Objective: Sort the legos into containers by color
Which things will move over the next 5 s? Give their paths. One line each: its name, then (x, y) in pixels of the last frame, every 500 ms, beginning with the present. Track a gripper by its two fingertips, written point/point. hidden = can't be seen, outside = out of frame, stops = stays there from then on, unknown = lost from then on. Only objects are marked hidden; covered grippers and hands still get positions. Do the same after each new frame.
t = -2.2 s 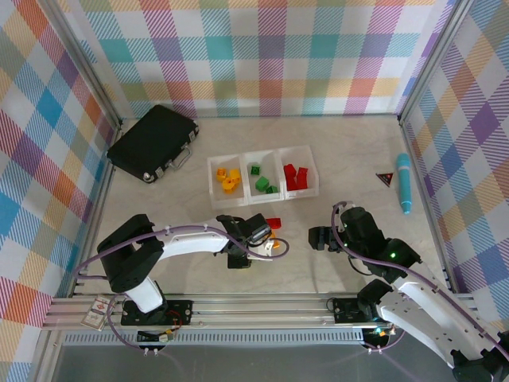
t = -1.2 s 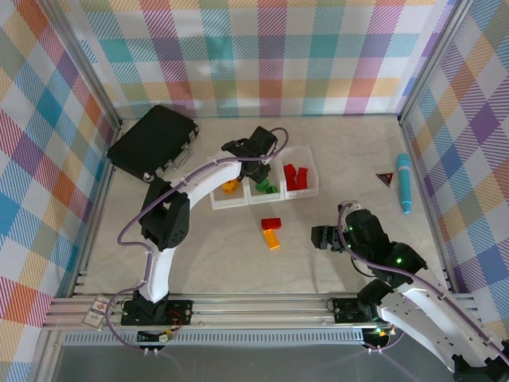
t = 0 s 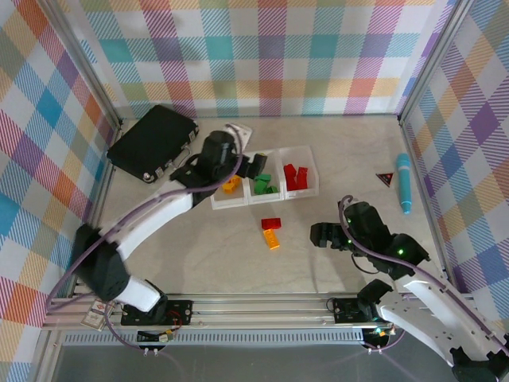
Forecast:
orange lego brick: (271, 239) (271, 239) (271, 239) (271, 239) (271, 239) (271, 239) (266, 234) (245, 208) (226, 184) (224, 187) (222, 191)
robot's left gripper: (233, 142)/(261, 155) (184, 170)/(216, 174) (177, 194)/(207, 196) (174, 202)/(203, 202) (170, 205)/(200, 205) (170, 206)/(200, 205) (170, 206)/(200, 205) (163, 208)/(193, 204) (157, 218)/(184, 210) (146, 228)/(172, 215) (148, 230)/(175, 217)
robot's right gripper: (314, 231)/(340, 231) (289, 229)/(314, 229) (269, 235)/(293, 230) (261, 238)/(284, 232) (260, 239)/(281, 233) (261, 241)/(279, 235) (265, 238)/(272, 235) (241, 201)/(247, 199) (221, 173)/(227, 171) (216, 177)/(223, 174) (215, 178)/(228, 173)

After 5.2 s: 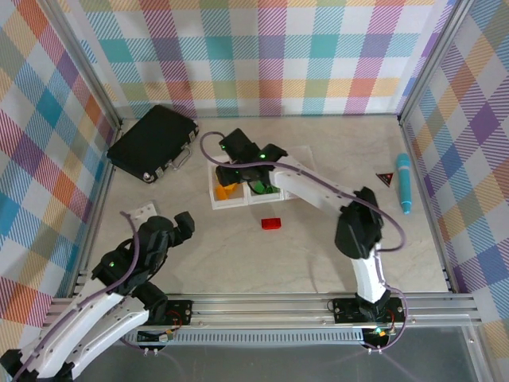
red lego brick: (271, 224) (271, 224) (271, 224) (271, 224) (271, 224) (271, 224) (271, 224) (291, 187) (298, 167) (298, 165) (297, 170)
robot's left gripper: (156, 228)/(184, 216) (175, 221)/(203, 211) (174, 220)/(201, 210) (170, 220)/(196, 210) (169, 221)/(196, 211) (169, 221)/(196, 211) (169, 222)/(196, 211) (173, 222)/(200, 212) (172, 219)/(199, 210) (175, 217)/(203, 210) (177, 201)/(207, 202)
robot's right gripper: (224, 176)/(240, 170) (263, 211)/(290, 207) (260, 219)/(288, 217) (256, 221)/(283, 219) (258, 223)/(284, 221) (261, 224)/(280, 222) (262, 222)/(278, 220) (278, 184)/(295, 182) (290, 159)/(306, 159) (285, 158)/(309, 158) (302, 168)/(331, 166)

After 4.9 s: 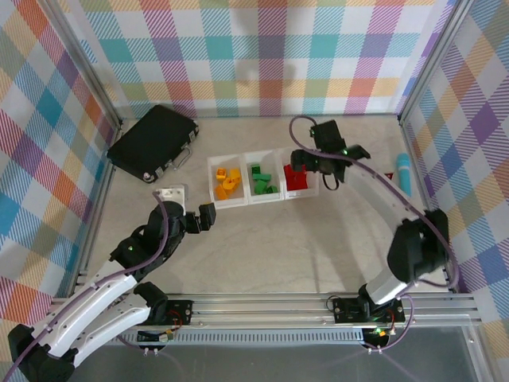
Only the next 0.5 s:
robot's left gripper: (178, 204)/(208, 204) (166, 203)/(197, 204)
robot's right gripper: (298, 162)/(326, 161) (316, 200)/(344, 194)

